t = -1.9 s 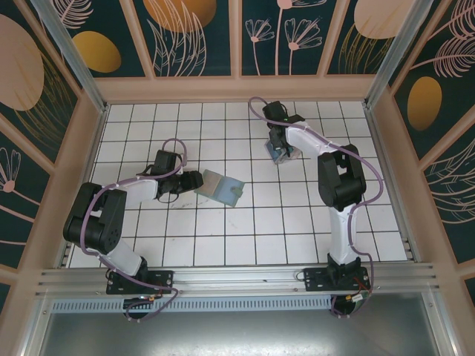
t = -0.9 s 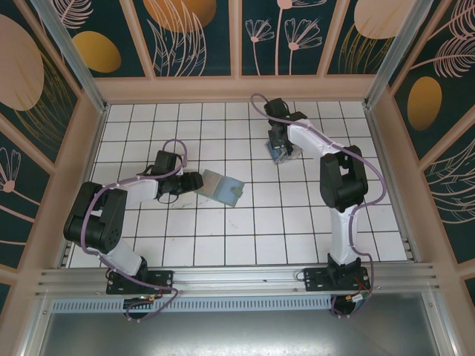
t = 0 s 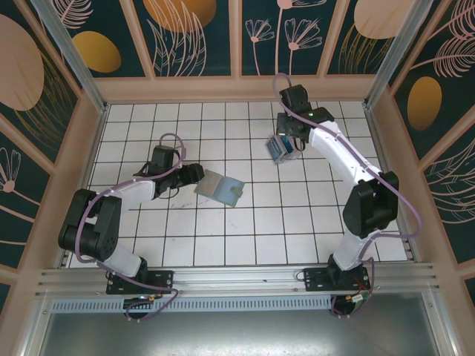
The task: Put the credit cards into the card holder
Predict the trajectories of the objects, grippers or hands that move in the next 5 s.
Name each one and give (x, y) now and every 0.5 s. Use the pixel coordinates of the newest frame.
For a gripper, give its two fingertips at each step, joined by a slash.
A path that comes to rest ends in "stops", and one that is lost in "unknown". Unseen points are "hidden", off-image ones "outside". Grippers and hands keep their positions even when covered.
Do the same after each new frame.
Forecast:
teal credit card: hidden (244, 182) (235, 185) (225, 188) (223, 186) (223, 187) (223, 188) (223, 189) (222, 190) (222, 190) (223, 187)
robot's left gripper: (190, 176)/(202, 172) (192, 178)/(204, 174) (197, 183)/(206, 179) stops
robot's right gripper: (289, 125)/(289, 125) (258, 169)/(258, 169) (235, 184)/(235, 184) (232, 187)/(232, 188) stops

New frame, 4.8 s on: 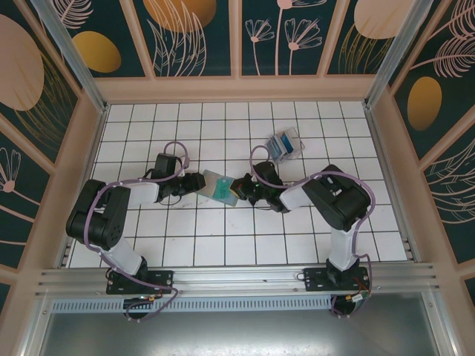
teal credit card: (223, 188) (223, 184) (222, 184) (218, 182) (213, 183) (210, 185) (210, 185) stops
robot's right gripper: (230, 188)/(230, 188) (229, 182)/(229, 182) (229, 183)/(229, 183) (226, 181)/(226, 182) (220, 182)/(220, 182) (218, 182)/(222, 183) (215, 183)/(219, 183) (209, 183)/(217, 183) (213, 183)/(222, 183) (206, 184)/(213, 184) (208, 180)/(217, 179)

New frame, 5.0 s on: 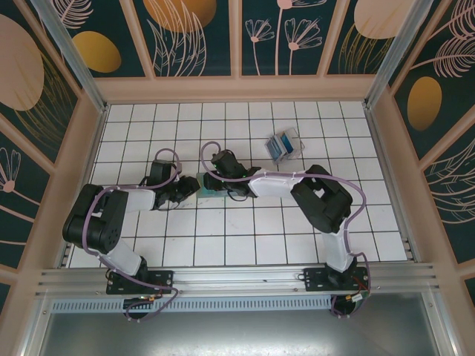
robot's left gripper: (195, 189)/(200, 186) (196, 189)/(200, 186) (197, 188)/(200, 185) (194, 188)/(199, 185) (179, 180)/(188, 176) (177, 178)/(186, 174) (183, 185)/(192, 181) (187, 186)/(196, 182) (188, 190)/(193, 188) stops
robot's right gripper: (208, 180)/(217, 179) (208, 184)/(217, 183) (206, 185)/(214, 184) (213, 182)/(222, 181) (262, 141)/(272, 142) (271, 140)/(279, 142) (229, 185)/(237, 186) (226, 188)/(233, 188) (225, 186)/(233, 185) (213, 187)/(222, 186) (205, 189)/(206, 190)

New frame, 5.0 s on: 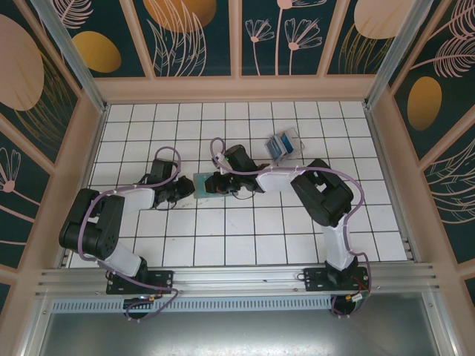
robot's right gripper: (205, 189)/(206, 190) (217, 177)/(227, 176) (229, 188)/(233, 188) (228, 187)/(235, 187) (230, 186)/(236, 186) (228, 186)/(233, 186) (226, 186)/(231, 186) (224, 182)/(228, 182) (218, 181)/(224, 181) (214, 178)/(220, 179) (214, 178)/(217, 179)

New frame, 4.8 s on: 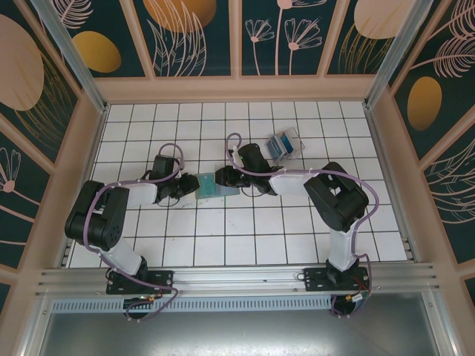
teal credit card: (207, 185) (207, 185) (207, 185) (207, 185) (207, 185) (209, 185) (209, 186) (212, 188) (219, 188) stops
green card holder with clear sleeves: (217, 185) (217, 185) (217, 185) (217, 185) (217, 185) (219, 184) (220, 184) (222, 184) (228, 184) stops
robot's left gripper: (194, 186)/(198, 184) (195, 186)/(199, 184) (195, 186)/(199, 184) (195, 186)/(199, 184) (195, 186)/(199, 183) (195, 186)/(199, 183) (194, 186)/(199, 183) (194, 185)/(199, 183) (194, 185)/(199, 183) (195, 181)/(200, 179) (215, 174)/(221, 172)
robot's right gripper: (215, 178)/(218, 179) (213, 179)/(215, 180) (212, 182)/(213, 182) (211, 184)/(212, 184) (210, 186)/(217, 186) (216, 185)/(224, 185) (219, 185)/(224, 184) (226, 184)/(226, 184) (234, 183)/(235, 183) stops

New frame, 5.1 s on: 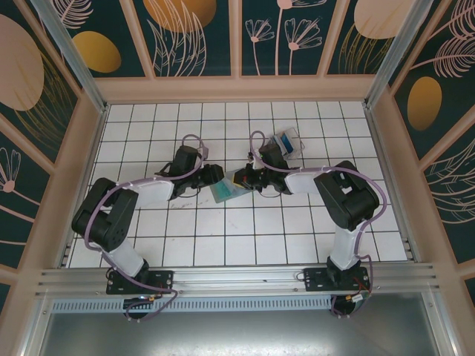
teal credit card: (220, 188) (220, 189) (221, 191) (231, 193) (234, 193) (236, 192) (237, 190) (236, 190) (222, 194) stops
green card holder with clear sleeves: (230, 185) (231, 186) (230, 187) (237, 186) (238, 185) (240, 184) (242, 183) (241, 183) (231, 188) stops
robot's left gripper: (217, 176)/(223, 173) (217, 180)/(224, 178) (212, 180)/(220, 179) (209, 174)/(218, 172) (212, 178)/(220, 177) (215, 182)/(223, 181) (215, 188)/(223, 188) (212, 187)/(221, 187) (200, 182)/(208, 180) stops
robot's right gripper: (232, 181)/(232, 181) (232, 181)/(232, 181) (237, 182)/(237, 182) (247, 184)/(247, 184) (247, 175)/(247, 175) (258, 171)/(265, 173) (247, 171)/(255, 170) (247, 180)/(251, 180) (226, 189)/(231, 189) (234, 180)/(240, 180) (267, 138)/(277, 139)

